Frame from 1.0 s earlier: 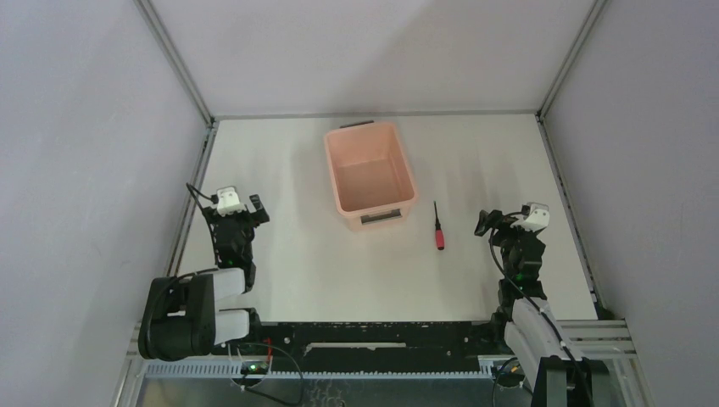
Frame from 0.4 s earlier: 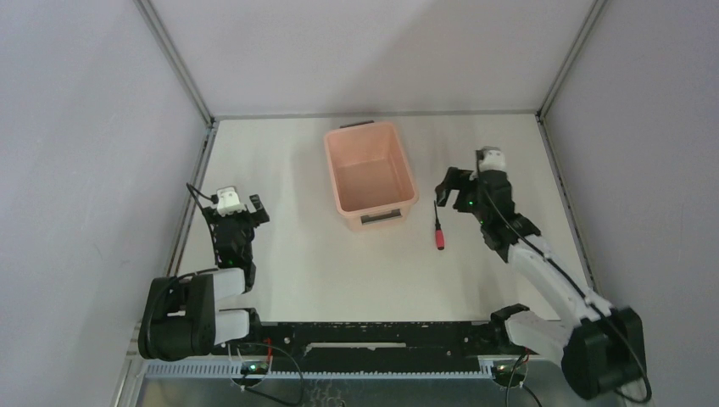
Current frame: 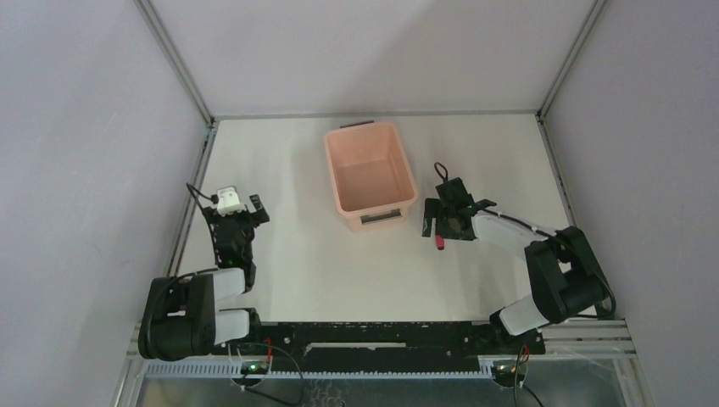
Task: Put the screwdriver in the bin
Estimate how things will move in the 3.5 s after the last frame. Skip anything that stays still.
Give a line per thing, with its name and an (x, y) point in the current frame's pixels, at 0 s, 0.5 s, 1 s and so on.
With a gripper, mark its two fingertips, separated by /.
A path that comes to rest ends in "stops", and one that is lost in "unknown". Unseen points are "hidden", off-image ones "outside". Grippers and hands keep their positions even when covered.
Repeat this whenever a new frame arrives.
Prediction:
red-handled screwdriver: (438, 228) (438, 228) (458, 196) (400, 160) (370, 172) (364, 191) stops
right gripper: (426, 235)/(452, 235) (435, 233)/(443, 233) (452, 202)/(461, 204) (397, 168)/(406, 167) (367, 180)/(376, 177) (362, 197)/(371, 195) (356, 177)/(383, 174) (371, 161)/(401, 159)

